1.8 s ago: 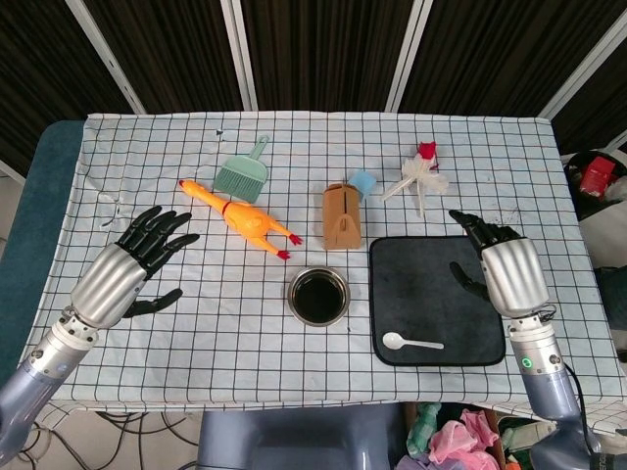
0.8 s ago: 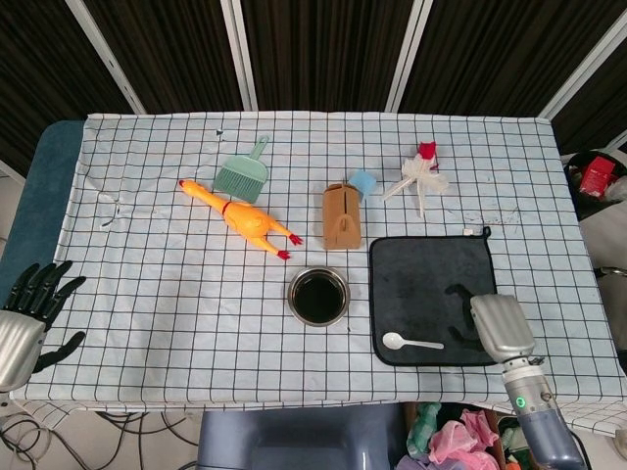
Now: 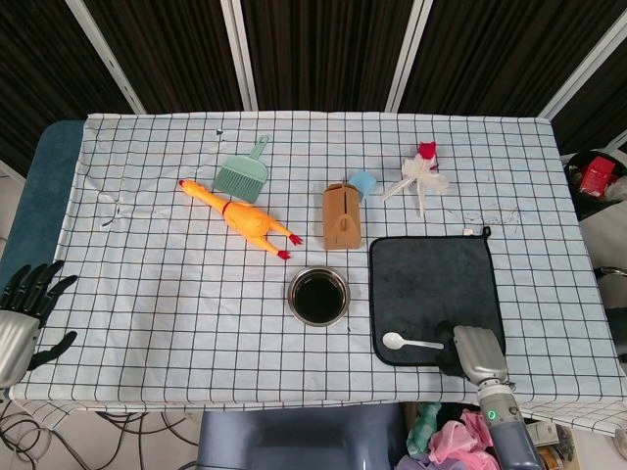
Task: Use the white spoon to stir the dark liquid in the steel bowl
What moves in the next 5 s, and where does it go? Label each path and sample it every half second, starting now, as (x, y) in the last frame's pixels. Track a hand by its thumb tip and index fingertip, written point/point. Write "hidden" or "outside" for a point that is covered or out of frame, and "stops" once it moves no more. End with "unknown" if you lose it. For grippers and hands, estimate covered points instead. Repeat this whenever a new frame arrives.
white plastic spoon: (410, 342) (410, 342) (410, 342) (410, 341) (410, 338) (417, 313) (413, 265) (381, 245) (351, 255) (337, 271) (328, 284)
left robot hand: (74, 334)/(75, 278) (72, 333)/(72, 276) (71, 332)/(72, 276) (70, 331)/(70, 275) (69, 330)/(68, 274) (65, 328)/(63, 273) (58, 322)/(51, 265) (54, 318)/(46, 261) (57, 314)/(48, 258) stops
right robot hand: (439, 359)/(438, 331) (437, 355)/(438, 332) (435, 355)/(437, 334) (434, 353)/(436, 338) (436, 349)/(437, 336) (446, 320)/(444, 307) (440, 266)/(434, 250) (404, 246)/(397, 233) (368, 256)/(360, 245) (348, 272)/(341, 262) (335, 285)/(328, 277)

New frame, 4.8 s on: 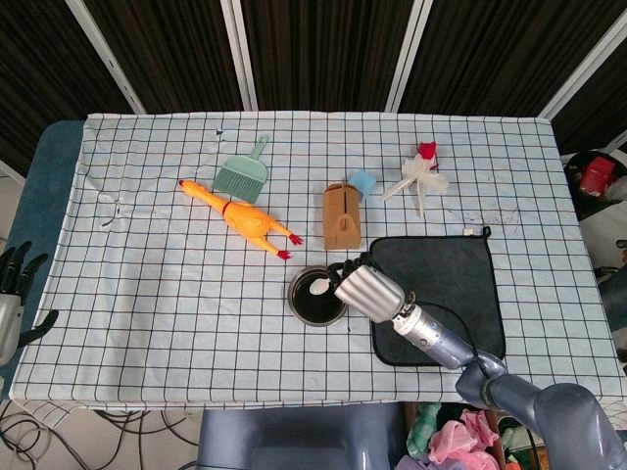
white plastic spoon: (331, 280) (323, 287) (323, 284) (334, 282) (338, 297) (321, 300) (320, 286) (325, 285) (332, 300) (325, 310) (313, 304)
steel bowl of dark liquid: (318, 296) (318, 296) (318, 296) (318, 296) (318, 296) (316, 299) (316, 302) (315, 303) (315, 303) (315, 305) (312, 311)
right robot hand: (339, 281)/(332, 272) (331, 288)/(323, 282) (330, 286)/(323, 278) (341, 284)/(334, 276) (344, 299)/(337, 291) (328, 303)/(320, 296) (327, 288)/(320, 280) (333, 287)/(325, 279) (340, 301)/(332, 293) (335, 312)/(327, 304) (322, 305)/(313, 298)

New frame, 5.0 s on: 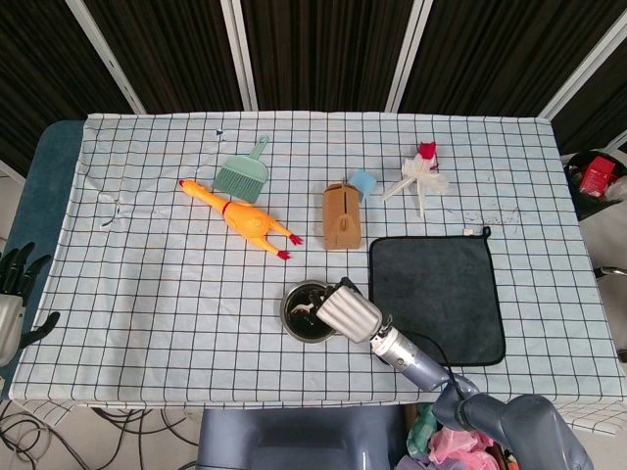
white plastic spoon: (313, 304) (316, 290) (329, 299) (329, 315) (317, 315) (311, 305) (321, 292) (331, 297) (329, 313) (321, 313) (318, 302)
right robot hand: (322, 305)/(313, 298) (325, 291)/(318, 283) (339, 299)/(332, 291) (337, 315)/(330, 307) (325, 316)/(317, 308) (319, 306)/(311, 298) (329, 293)/(322, 285) (340, 297)/(334, 290) (340, 313)/(333, 305) (331, 313)/(323, 305) (328, 302)/(320, 293)

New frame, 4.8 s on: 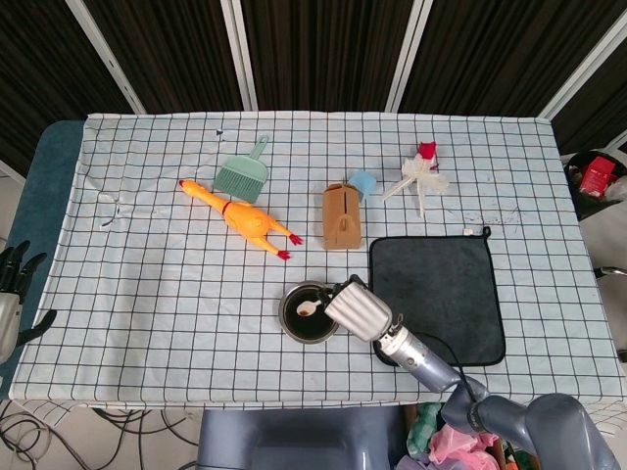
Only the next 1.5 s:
right robot hand: (328, 303)/(320, 295) (327, 301)/(319, 291) (330, 299)/(318, 288) (365, 280)/(347, 254)

